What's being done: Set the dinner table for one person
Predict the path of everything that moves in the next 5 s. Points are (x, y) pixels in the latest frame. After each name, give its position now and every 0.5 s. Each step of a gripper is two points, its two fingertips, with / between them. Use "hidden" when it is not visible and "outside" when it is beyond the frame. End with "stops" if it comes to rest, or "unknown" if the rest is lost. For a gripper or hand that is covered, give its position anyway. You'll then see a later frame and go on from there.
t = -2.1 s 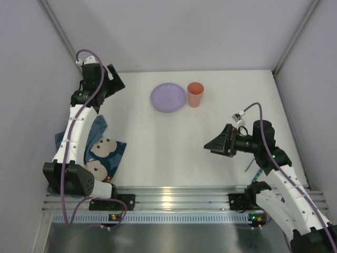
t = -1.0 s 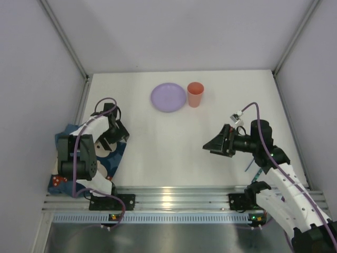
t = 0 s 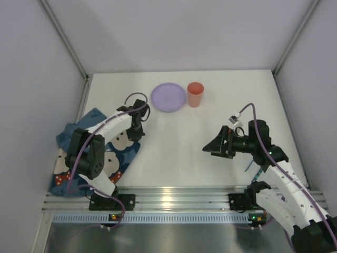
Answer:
blue cartoon placemat: (93, 156) (129, 152) (160, 156) (175, 160) (175, 160) (175, 160) (174, 159) (173, 158) (176, 154) (180, 148) (178, 149)
robot's left gripper: (136, 141)/(136, 141) (185, 156)/(185, 156) (224, 171)/(224, 171) (224, 168)/(237, 176) (176, 118)/(193, 118) (129, 131)/(143, 129) (131, 134)/(141, 133) (136, 133)/(140, 132) (139, 132)/(139, 132) (126, 132)/(126, 132) (115, 126)/(129, 122)
robot's right gripper: (203, 148)/(211, 153) (207, 150)/(216, 153) (220, 143)/(230, 141) (221, 139)/(234, 137) (213, 102)/(228, 103) (203, 111)/(218, 117) (200, 119)/(212, 126) (195, 122)/(201, 125) (208, 124)/(208, 124) (228, 119)/(228, 119) (227, 108)/(238, 117)

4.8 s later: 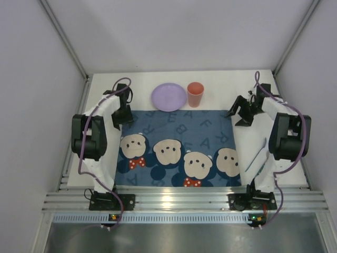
purple plate: (168, 98) (168, 98) (168, 98) (170, 95) (169, 88) (178, 125) (180, 142) (180, 145) stops
orange cup: (195, 94) (195, 94) (195, 94) (195, 94) (195, 94) (195, 94) (196, 94) (197, 93) (203, 96) (212, 113) (213, 114)
robot's left gripper: (120, 130)/(129, 128) (120, 115)/(133, 109) (141, 102)/(152, 97) (154, 99)/(154, 98) (153, 94)/(153, 94) (160, 120)/(160, 120) (162, 136)/(164, 137) (157, 136)/(167, 137) (158, 122)/(168, 123) (158, 120)/(168, 120) (157, 119)/(167, 119)
robot's right gripper: (226, 117)/(235, 124) (217, 103)/(232, 109) (226, 112)/(244, 116) (222, 112)/(240, 117) (212, 92)/(229, 97) (198, 80)/(213, 84) (195, 89)/(208, 92) (201, 92)/(201, 92) (214, 98)/(215, 98) (221, 111)/(222, 111) (214, 110)/(231, 112)

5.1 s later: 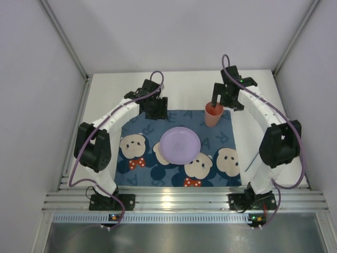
blue fork: (257, 154) (257, 154) (257, 154) (254, 152) (254, 146) (249, 104) (210, 87) (198, 90) (195, 97) stops
robot's left gripper: (158, 119)/(167, 119) (161, 122)/(170, 123) (160, 131)/(169, 131) (159, 130)/(167, 130) (157, 130)/(165, 129) (167, 108)/(175, 108) (188, 86)/(194, 86) (195, 96)/(201, 97) (179, 90)/(186, 91) (185, 96)/(192, 98) (191, 102)/(197, 103)
robot's right gripper: (216, 107)/(235, 109) (261, 141)/(274, 156) (256, 149)/(263, 161) (257, 144)/(261, 148) (258, 146)/(259, 146) (256, 93)/(256, 93) (209, 79)/(209, 80) (194, 83)/(194, 83) (194, 89)/(194, 89) stops

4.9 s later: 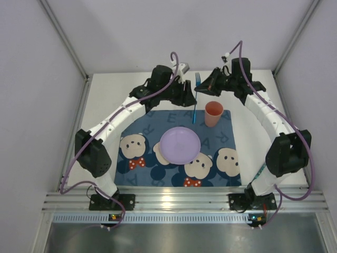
blue fork: (196, 97) (193, 95) (176, 107) (141, 131) (142, 148) stops
green-handled spoon: (265, 164) (265, 164) hidden (265, 164) (265, 164) (265, 164) (264, 164) (261, 160) (255, 147) (229, 125) (224, 148)
robot's left gripper: (190, 101)/(197, 102) (196, 101)/(196, 101) (178, 109)/(178, 109) (143, 137)/(143, 137) (138, 152)/(146, 150) (142, 133)/(151, 131) (148, 127)/(156, 125) (148, 126)/(156, 124) (149, 124)/(156, 122) (149, 125)/(156, 123) (147, 127)/(154, 125)
robot's right gripper: (195, 89)/(195, 89) (193, 87)/(193, 88) (189, 78)/(197, 88) (221, 75)/(228, 88) (225, 83)/(233, 95) (258, 131)/(271, 146) (263, 150)/(275, 164) (263, 160)/(264, 161) (266, 140)/(266, 140) (228, 123)/(229, 123) (224, 146)/(224, 146)

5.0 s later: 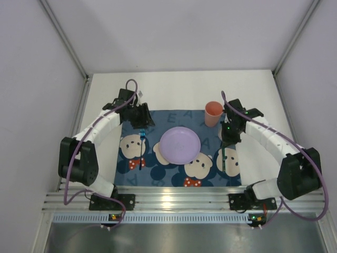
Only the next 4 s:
green-handled spoon: (223, 150) (218, 149) stops
robot's left gripper: (147, 127)/(154, 125) (147, 127)/(154, 125) (147, 127)/(154, 124) (132, 116)/(142, 114) (109, 135)/(125, 133) (108, 126)/(124, 123) stops
robot's right gripper: (223, 146)/(223, 146) (218, 145)/(219, 145) (214, 144)/(220, 144) (214, 131)/(230, 130) (227, 130)/(246, 128) (224, 127)/(244, 125) (208, 147)/(223, 141) (204, 151)/(219, 144) (207, 148)/(222, 142)

